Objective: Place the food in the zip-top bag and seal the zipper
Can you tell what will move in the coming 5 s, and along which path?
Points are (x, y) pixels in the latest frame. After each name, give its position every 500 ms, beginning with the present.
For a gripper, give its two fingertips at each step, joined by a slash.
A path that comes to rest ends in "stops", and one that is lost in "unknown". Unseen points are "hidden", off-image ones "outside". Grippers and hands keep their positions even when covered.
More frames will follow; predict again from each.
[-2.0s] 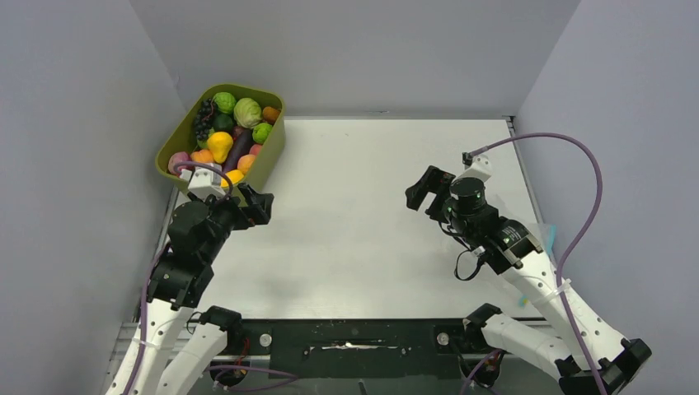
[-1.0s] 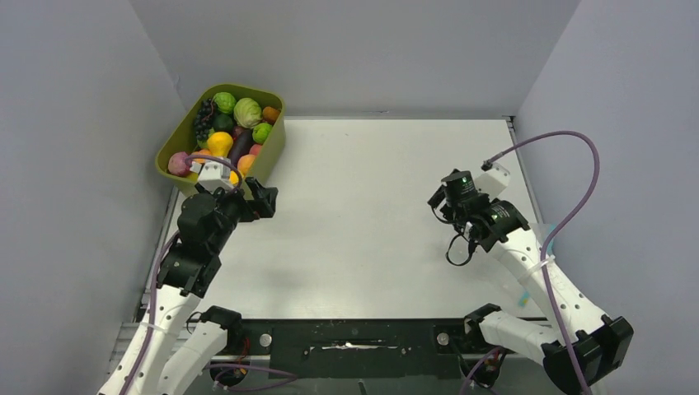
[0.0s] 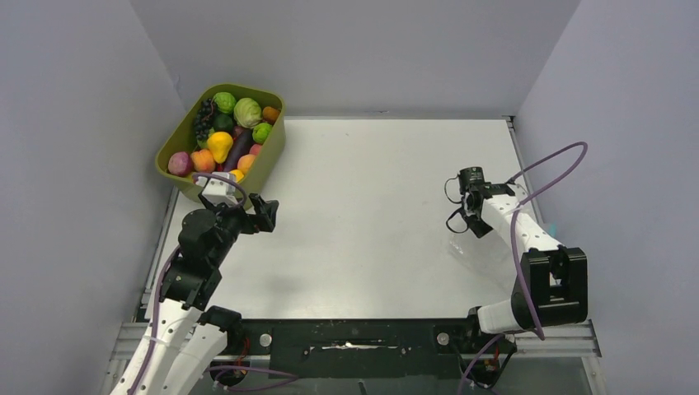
clear zip-top bag with blue zipper: (505, 251) (506, 250) (453, 221) (400, 209) (395, 218) (374, 222) (366, 225) (361, 225) (352, 222) (342, 213) (325, 216)
robot's left gripper: (244, 198)/(277, 201) (242, 198)/(274, 200) (259, 200)/(287, 203) (278, 193)/(300, 200) (281, 191)/(304, 195) (284, 198)/(306, 203) (284, 188)/(307, 192) (282, 196)/(306, 198) (286, 202)/(307, 202) (300, 184)/(319, 182) (317, 177)/(333, 174)
robot's right gripper: (472, 221)/(480, 232) (470, 225)/(472, 227) (444, 207)/(446, 208) (397, 206)/(398, 205) (405, 218)/(407, 218) (374, 205)/(388, 206) (394, 206)/(408, 209) (387, 213)/(393, 214) (379, 214)/(381, 213) (365, 210)/(367, 208) (350, 210)/(352, 208)

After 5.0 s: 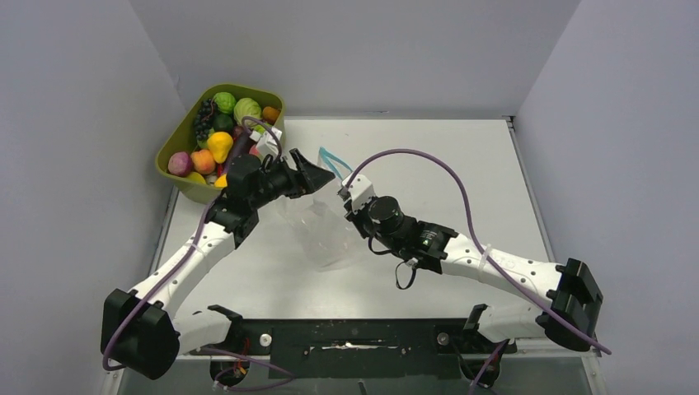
clear zip-top bag with blue zipper: (324, 216) (323, 224) (328, 204) (329, 202) (331, 200) (332, 199) (337, 202) (343, 204) (343, 204) (351, 205) (380, 209)
robot's left gripper: (318, 177)/(334, 174) (322, 185)/(338, 179) (323, 184)/(337, 175) (324, 186)/(337, 176) (333, 188)/(343, 178) (335, 181)/(339, 178) (337, 185)/(338, 184) (338, 189)/(339, 188) (339, 190)/(340, 189) (339, 192)/(340, 192) (338, 210)/(339, 209)
robot's right gripper: (350, 210)/(352, 208) (347, 207)/(349, 205) (358, 198)/(360, 197) (362, 195)/(364, 194) (354, 196)/(357, 194) (351, 201)/(353, 199) (346, 199)/(354, 195) (359, 189)/(368, 187) (351, 194)/(363, 190) (367, 187)/(371, 186) (400, 182)/(403, 182)

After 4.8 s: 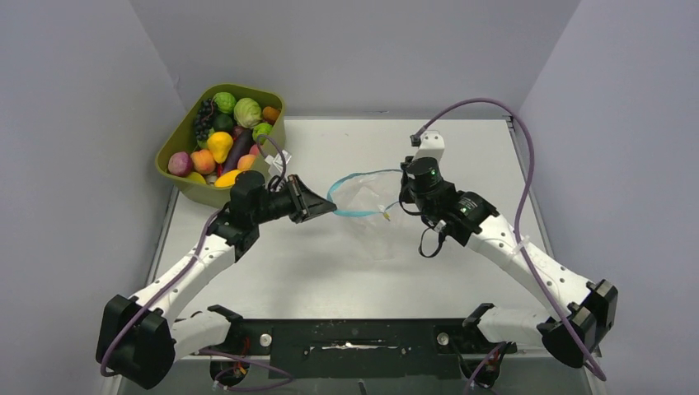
clear zip-top bag with blue zipper: (372, 211) (394, 207) (384, 208) (373, 209) (381, 210) (396, 208) (392, 207) (393, 207) (392, 201) stops
robot's left gripper: (335, 205)/(335, 205) (341, 214)/(347, 211) (341, 209)/(349, 205) (344, 204)/(347, 202) (350, 187)/(351, 186) (343, 204)/(354, 198) (357, 187)/(367, 180) (362, 176)/(363, 176) (364, 178)/(365, 178) (331, 193)/(342, 187) (282, 162)/(304, 154)
robot's right gripper: (402, 181)/(405, 181) (396, 188)/(399, 188) (381, 198)/(384, 198) (369, 195)/(372, 195) (392, 192)/(395, 191) (397, 190)/(399, 190) (385, 188)/(387, 188) (387, 188)/(390, 188) (394, 178)/(397, 177) (384, 190)/(387, 189) (374, 191)/(376, 191)

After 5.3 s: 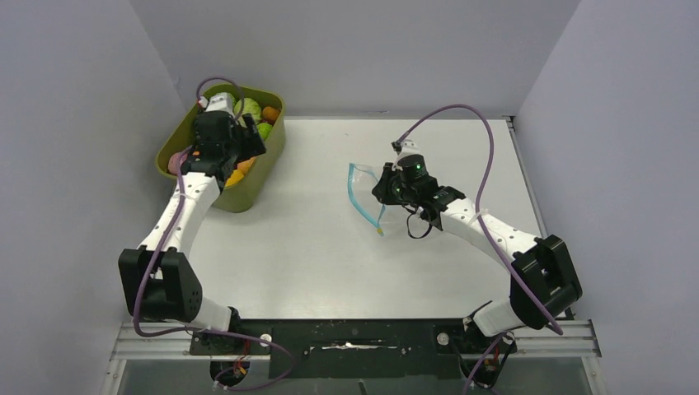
clear zip-top bag with blue zipper: (388, 202) (388, 203) (383, 199) (381, 201) (380, 200) (378, 198) (378, 198) (376, 198) (372, 194) (366, 191) (363, 190)
yellow toy pear: hidden (220, 146) (220, 146) (220, 146) (220, 146) (221, 146) (223, 146) (225, 144) (229, 142) (245, 142) (274, 157)
robot's left gripper: (237, 150)/(262, 142) (211, 154)/(236, 146) (202, 150)/(228, 142) (206, 150)/(231, 143) (210, 146)/(230, 141) (213, 146)/(231, 140) (213, 146)/(230, 139) (216, 149)/(233, 142) (215, 146)/(232, 137) (236, 146)/(250, 137) (286, 162)/(297, 155)
robot's right gripper: (374, 191)/(376, 191) (375, 193)/(377, 193) (368, 190)/(370, 190) (366, 191)/(368, 191) (364, 190)/(366, 190) (363, 189)/(365, 189) (362, 189)/(364, 189) (361, 188)/(363, 188) (356, 187)/(358, 187) (352, 180)/(354, 180) (351, 175)/(353, 175)

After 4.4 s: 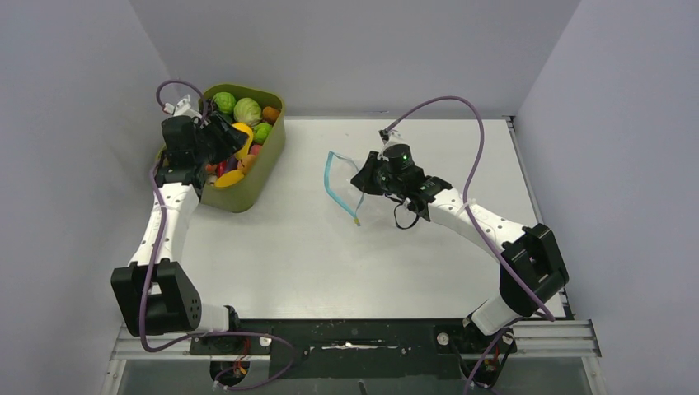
yellow toy pear: (240, 140) (270, 155) (299, 170) (328, 185) (330, 187) (350, 192) (371, 197) (381, 195) (385, 201) stops
robot's left gripper: (231, 145)/(246, 135) (277, 159)/(289, 152) (314, 174)/(324, 168) (320, 187)/(332, 180) (319, 188)/(333, 179) (305, 185)/(323, 177) (305, 188)/(319, 183) (320, 178)/(321, 178) (337, 171)/(338, 170) (331, 179)/(342, 176) (290, 148)/(306, 143)
robot's right gripper: (353, 181)/(355, 181) (351, 175)/(353, 176) (346, 172)/(348, 172) (341, 172)/(343, 171) (339, 178)/(341, 178) (342, 176)/(344, 176) (345, 172)/(347, 172) (362, 168)/(364, 168) (380, 164)/(383, 164) (374, 175)/(376, 175) (371, 179)/(373, 179)

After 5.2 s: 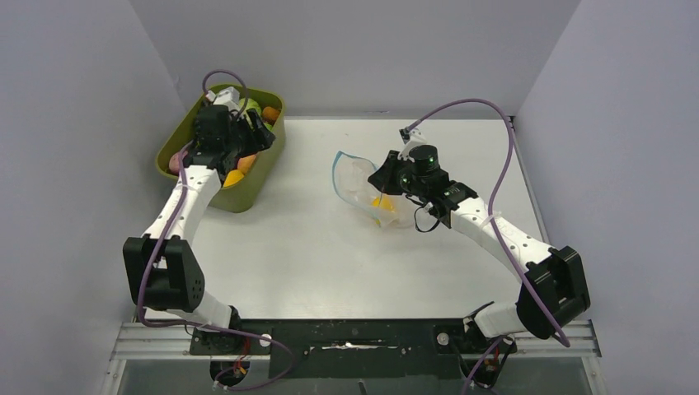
robot's left gripper: (256, 142)/(274, 136) (218, 143)/(234, 137) (191, 158)/(215, 150) (190, 161)/(214, 154) (187, 164)/(211, 157) (194, 166)/(210, 162) (193, 159)/(213, 154) (183, 160)/(209, 152) (181, 150)/(212, 144) (184, 149)/(213, 144) (191, 154)/(214, 150)

